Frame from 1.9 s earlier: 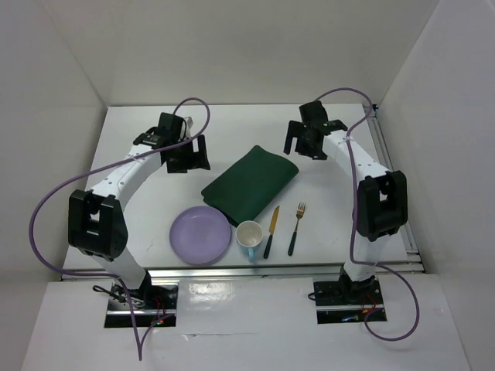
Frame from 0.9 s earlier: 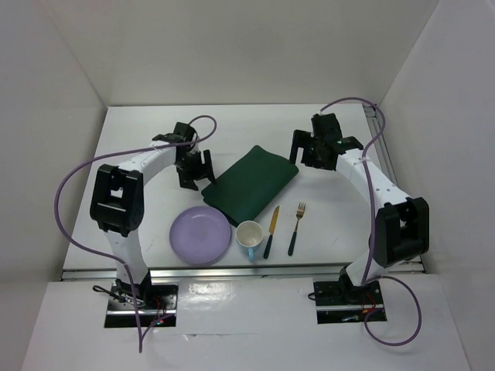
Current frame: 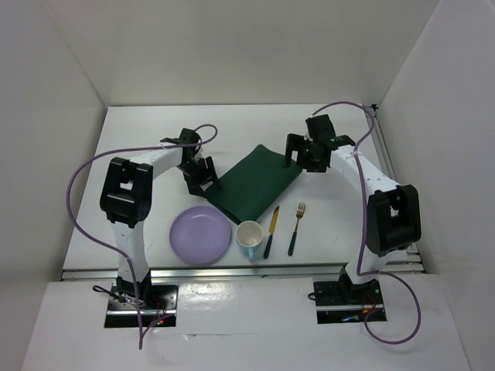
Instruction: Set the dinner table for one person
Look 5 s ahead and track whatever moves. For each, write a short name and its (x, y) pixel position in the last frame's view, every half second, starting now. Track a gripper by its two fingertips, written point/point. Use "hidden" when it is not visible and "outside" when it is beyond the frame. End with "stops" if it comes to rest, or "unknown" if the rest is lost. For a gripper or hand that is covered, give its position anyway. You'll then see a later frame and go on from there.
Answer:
dark green placemat: (253, 183) (260, 181) (260, 181) (260, 181) (260, 181) (260, 181) (260, 181) (263, 178) (259, 150) (246, 145) (242, 143)
robot's left gripper: (207, 197)/(221, 189) (215, 186)/(225, 180) (212, 193)/(225, 182) (225, 200)/(239, 188) (226, 202)/(241, 188) (226, 207)/(242, 193) (230, 206)/(242, 194) (232, 189)/(232, 189) (240, 143)/(240, 143) (246, 109)/(246, 109) (247, 113)/(247, 113)
robot's right gripper: (284, 166)/(307, 170) (289, 154)/(312, 159) (292, 154)/(315, 160) (294, 156)/(317, 162) (296, 155)/(319, 161) (296, 155)/(319, 161) (296, 155)/(319, 161) (296, 154)/(319, 160) (298, 154)/(322, 158) (266, 155)/(287, 157) (232, 161)/(253, 166)

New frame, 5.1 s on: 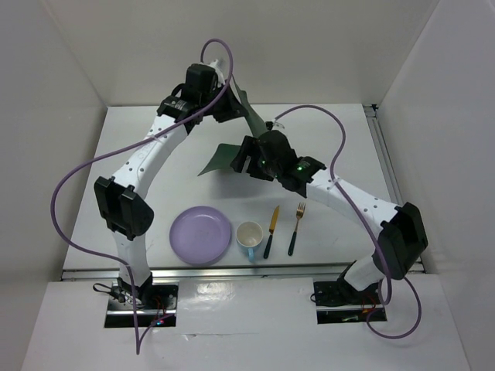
dark green placemat: (242, 142) (254, 129) (252, 110) (260, 122) (233, 160) (227, 130) (227, 158) (229, 155) (247, 105) (247, 107) (248, 149)
robot's left gripper: (247, 113)/(247, 113) (244, 110)/(244, 110) (231, 103)/(231, 103) (224, 107)/(224, 107) (198, 170)/(198, 170) (206, 127)/(206, 127) (230, 121)/(230, 121) (231, 120)/(231, 120) (228, 105)/(228, 105) (220, 122)/(220, 122) (217, 164)/(217, 164)
robot's right gripper: (232, 163)/(253, 169) (257, 166)/(259, 166) (274, 158)/(274, 158) (297, 135)/(297, 135) (275, 180)/(275, 180) (240, 171)/(264, 167) (222, 181)/(247, 178) (234, 174)/(248, 176) (266, 147)/(266, 147) (280, 124)/(280, 124) (276, 171)/(276, 171)

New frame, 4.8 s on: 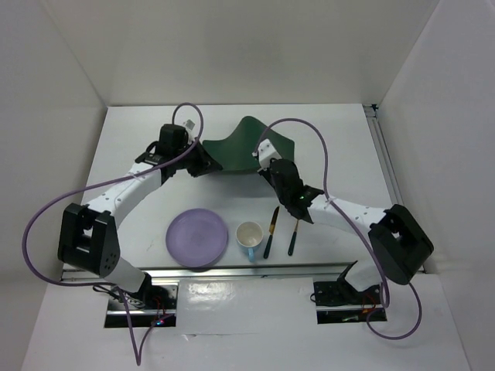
dark green placemat: (248, 149) (248, 148) (243, 154) (241, 158) (241, 159) (242, 159) (243, 158) stops
robot's left gripper: (219, 167)/(219, 167) (211, 161)/(211, 161) (199, 176)/(211, 167) (203, 157)/(203, 157) (192, 169)/(192, 169) (195, 185)/(195, 185) (192, 178)/(192, 178) (176, 162)/(179, 160) (175, 179)/(179, 177) (172, 192)/(190, 183) (182, 186)/(191, 180)
robot's right gripper: (277, 164)/(277, 164) (270, 176)/(284, 167) (277, 186)/(298, 174) (264, 152)/(265, 152) (245, 164)/(245, 164) (251, 159)/(251, 159) (251, 155)/(256, 155) (257, 182)/(279, 179) (242, 233)/(265, 225) (251, 235)/(267, 231) (254, 237)/(266, 234)

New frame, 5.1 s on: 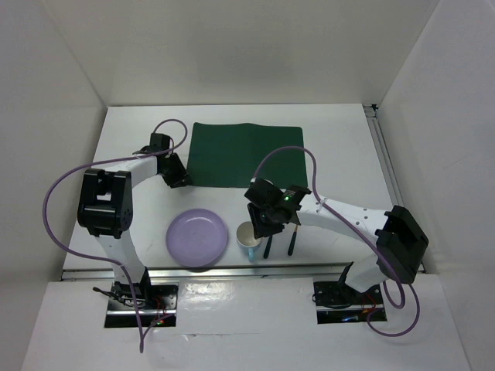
purple plate: (196, 237) (196, 237) (196, 237) (196, 237) (196, 237) (196, 237) (196, 237) (196, 237) (197, 227) (205, 179) (232, 155)
light blue mug: (249, 237) (254, 238) (256, 184) (288, 129) stops
robot's left gripper: (185, 185)/(191, 181) (186, 186)/(186, 185) (183, 191)/(183, 190) (168, 184)/(186, 174) (154, 191)/(173, 181) (156, 220)/(175, 208) (156, 224)/(177, 211) (162, 242)/(181, 227) (172, 241)/(173, 240) (172, 186)/(172, 186) (207, 164)/(207, 164)
robot's right gripper: (255, 237)/(265, 235) (264, 233)/(266, 232) (272, 177)/(273, 177) (298, 125)/(299, 125) (298, 130)/(300, 130) (296, 131)/(297, 131) (283, 124)/(302, 129) (287, 103)/(311, 109) (295, 130)/(321, 135) (316, 141)/(340, 148) (315, 167)/(338, 174)

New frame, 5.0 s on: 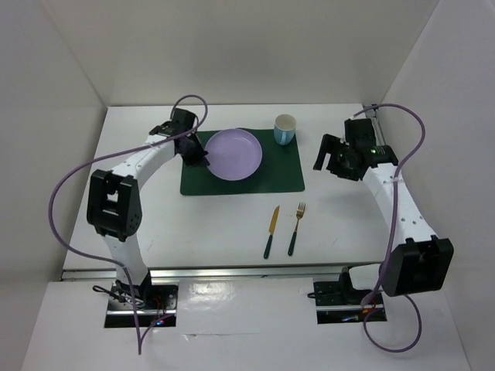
purple plate: (233, 155) (241, 158) stops
gold knife with dark handle: (271, 232) (271, 232) (271, 232) (271, 232) (271, 232) (273, 231) (277, 194) (282, 168) stops
robot's left gripper: (207, 164)/(207, 164) (217, 167)/(217, 167) (214, 169)/(224, 164) (205, 161)/(216, 157) (187, 144)/(199, 139) (182, 152)/(195, 147) (179, 153)/(193, 148) (179, 161)/(191, 155) stops
robot's right gripper: (315, 167)/(338, 174) (312, 184)/(333, 191) (293, 193)/(315, 197) (266, 229)/(288, 229) (263, 242)/(276, 242) (270, 242)/(274, 242) (277, 198)/(281, 198) (283, 178)/(287, 178) (282, 173)/(286, 173) (280, 176)/(284, 176) (272, 175)/(286, 177)

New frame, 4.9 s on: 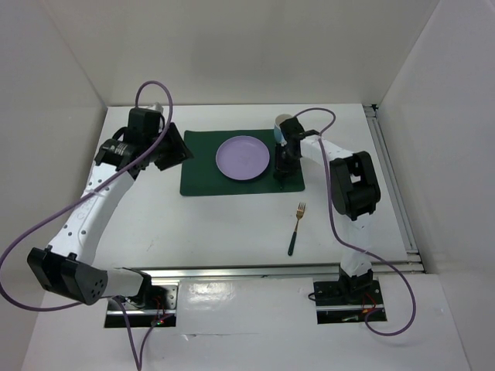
gold fork with dark handle: (296, 229) (296, 229) (296, 229) (297, 230) (292, 220) (220, 162) (205, 157) stops
robot's left gripper: (180, 161)/(192, 155) (174, 162)/(186, 157) (175, 165)/(187, 159) (174, 166)/(187, 161) (173, 160)/(186, 155) (155, 150)/(168, 144) (155, 163)/(168, 156) (154, 163)/(168, 157) (151, 162)/(164, 156) (158, 147)/(171, 142) (164, 152)/(177, 148)
robot's right gripper: (275, 176)/(284, 177) (277, 165)/(296, 167) (285, 217)/(306, 222) (290, 245)/(303, 249) (290, 236)/(294, 237) (215, 172)/(219, 172) (204, 171)/(207, 171) (202, 170)/(209, 170) (193, 170)/(207, 170) (227, 143)/(253, 142) (293, 182)/(321, 186)

